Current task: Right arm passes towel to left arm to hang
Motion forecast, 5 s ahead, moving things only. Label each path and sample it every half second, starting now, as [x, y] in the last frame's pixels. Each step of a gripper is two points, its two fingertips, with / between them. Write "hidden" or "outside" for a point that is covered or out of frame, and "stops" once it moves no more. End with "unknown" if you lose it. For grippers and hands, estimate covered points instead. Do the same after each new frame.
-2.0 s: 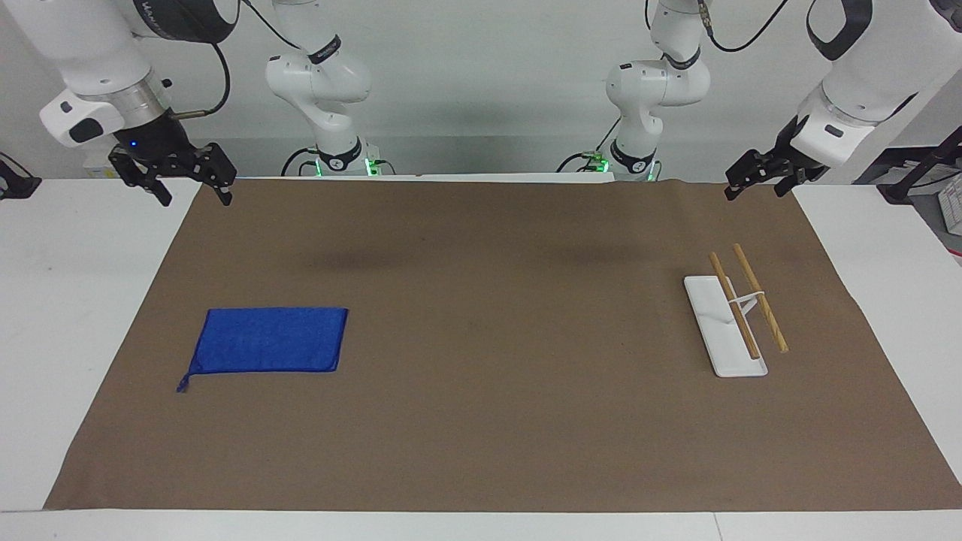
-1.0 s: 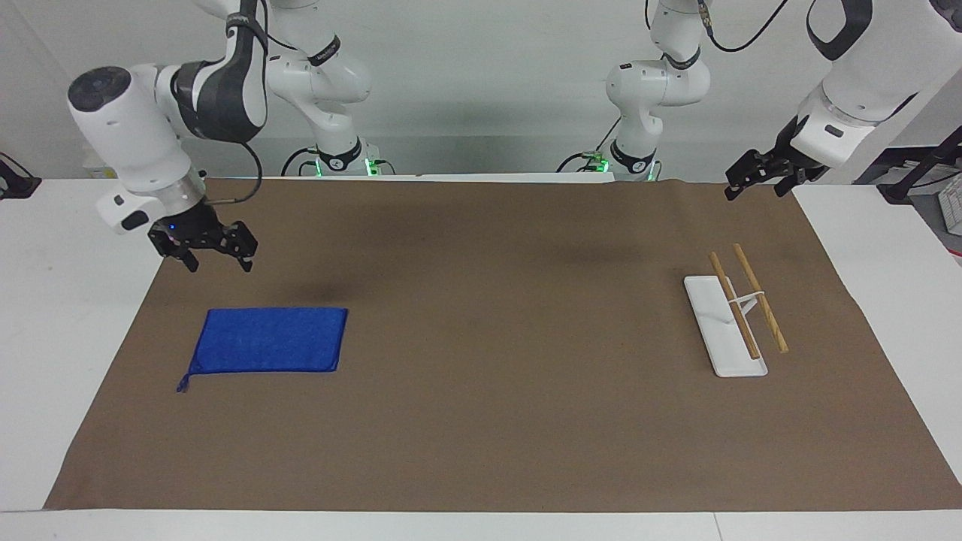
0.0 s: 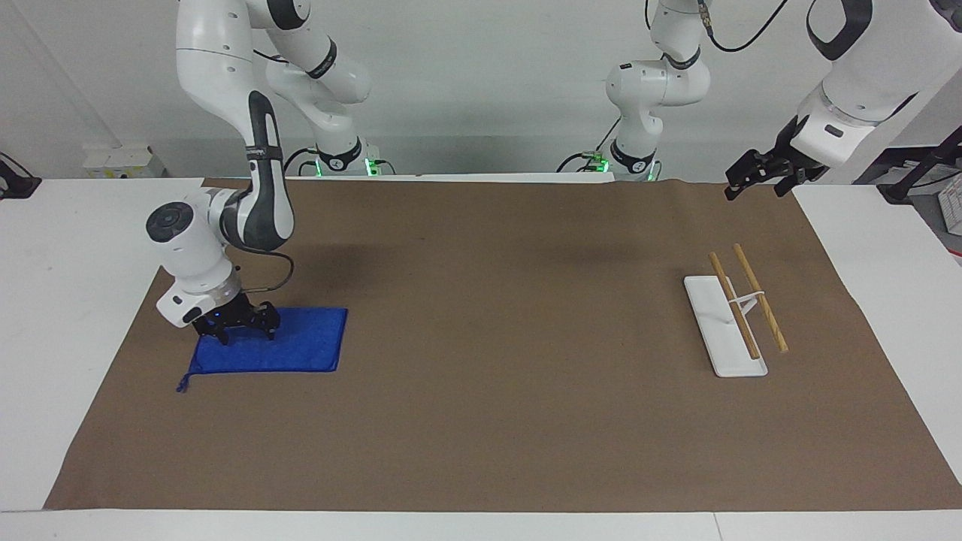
blue towel: [269, 340] [269, 339] [281, 336] [348, 316] [455, 281] [564, 256] [618, 234] [634, 224] stops
robot's left gripper: [732, 196]/[778, 192] [732, 196]/[778, 192] [732, 196]/[778, 192] [732, 196]/[778, 192] [733, 196]/[778, 191] [716, 222]/[735, 197] [702, 240]/[687, 204] [677, 248]/[659, 214] [663, 246]/[655, 230] [658, 239]/[658, 238] [659, 239]/[658, 239]
robot's right gripper: [228, 343]/[270, 339] [238, 344]/[266, 341] [257, 342]/[259, 342] [332, 303]/[333, 303] [453, 269]/[454, 270] [561, 244]/[561, 246] [608, 223]/[608, 224] [620, 213]/[621, 214] stops

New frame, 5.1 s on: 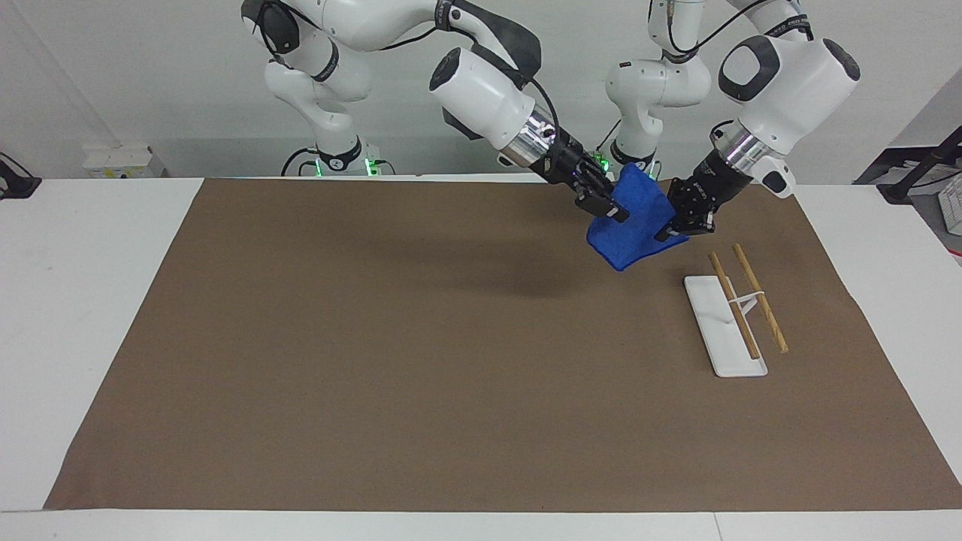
blue towel: [636, 221] [664, 260] [646, 258] [710, 280] [738, 287] [714, 299] [733, 302] [758, 304] [768, 302] [768, 302] [752, 313]
robot's left gripper: [659, 240]/[659, 239] [670, 249]/[670, 248] [678, 252]/[677, 252] [724, 262]/[723, 262] [764, 277]/[763, 276] [745, 286]/[744, 286] [767, 290]/[766, 290] [807, 287]/[805, 287] [831, 283]/[830, 283] [830, 282]/[829, 282] [841, 286]/[824, 273]
robot's right gripper: [621, 204]/[625, 219] [581, 221]/[606, 230] [461, 282]/[499, 282] [279, 274]/[325, 272] [212, 224]/[264, 228] [201, 225]/[253, 228] [194, 225]/[247, 228] [188, 225]/[241, 229] stops

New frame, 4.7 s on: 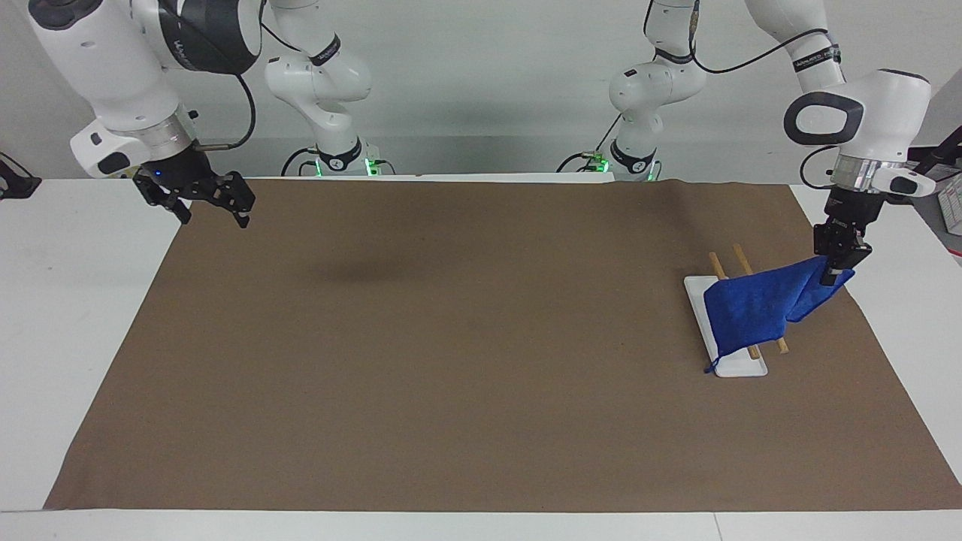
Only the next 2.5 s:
blue towel: [767, 304] [744, 319] stops
robot's left gripper: [830, 283]/[827, 280] [856, 286]/[832, 268] [873, 273]/[870, 246] [795, 217]/[832, 201] [742, 200]/[788, 194] [730, 201]/[777, 197]

